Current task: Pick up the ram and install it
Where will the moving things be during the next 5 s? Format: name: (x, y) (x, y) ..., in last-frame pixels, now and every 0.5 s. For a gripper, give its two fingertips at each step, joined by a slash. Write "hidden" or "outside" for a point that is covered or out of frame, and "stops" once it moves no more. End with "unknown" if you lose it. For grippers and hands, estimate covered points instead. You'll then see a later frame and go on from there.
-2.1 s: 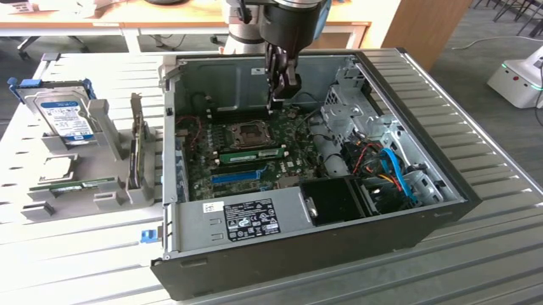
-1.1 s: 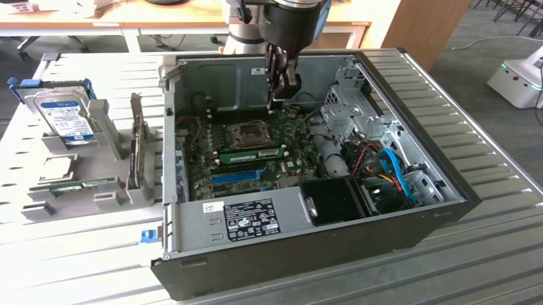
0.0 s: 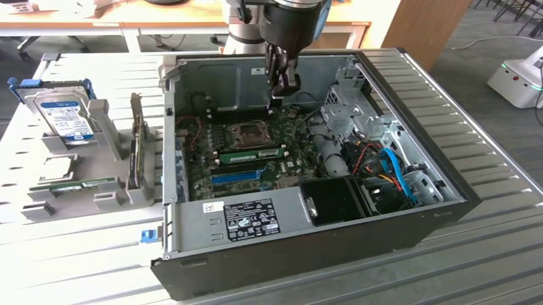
black robot gripper: (269, 108)/(272, 105) (270, 108)/(273, 105) (272, 107)/(276, 105) (277, 107)/(280, 104) (281, 106)/(284, 103) (284, 106)/(287, 103) (286, 106)/(289, 103) (286, 106)/(289, 103) (286, 107)/(289, 105) (285, 111)/(288, 109) (284, 115)/(287, 112)

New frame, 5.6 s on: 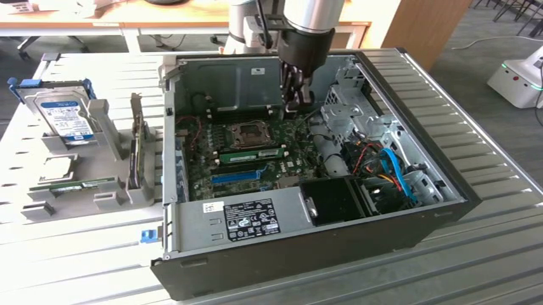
black robot gripper: (283, 119)/(286, 117) (282, 123)/(286, 120) (282, 126)/(285, 123) (281, 130)/(285, 127) (281, 134)/(284, 131) (281, 137)/(284, 134) (280, 140)/(283, 138) (279, 144)/(282, 141) (279, 146)/(282, 143) stops

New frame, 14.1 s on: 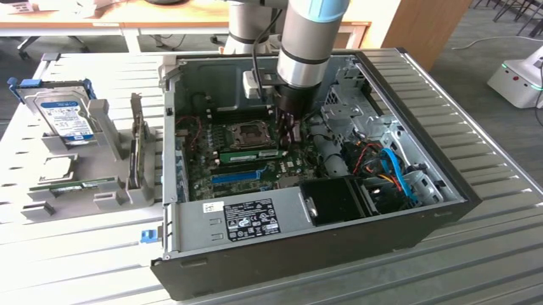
black robot gripper: (278, 151)/(282, 148) (279, 147)/(282, 145) (280, 145)/(283, 143) (279, 144)/(283, 141) (276, 143)/(280, 140) (273, 142)/(277, 139) (269, 141)/(273, 138) (263, 142)/(266, 139) (256, 143)/(260, 141) (250, 144)/(254, 142) (245, 145)/(249, 143)

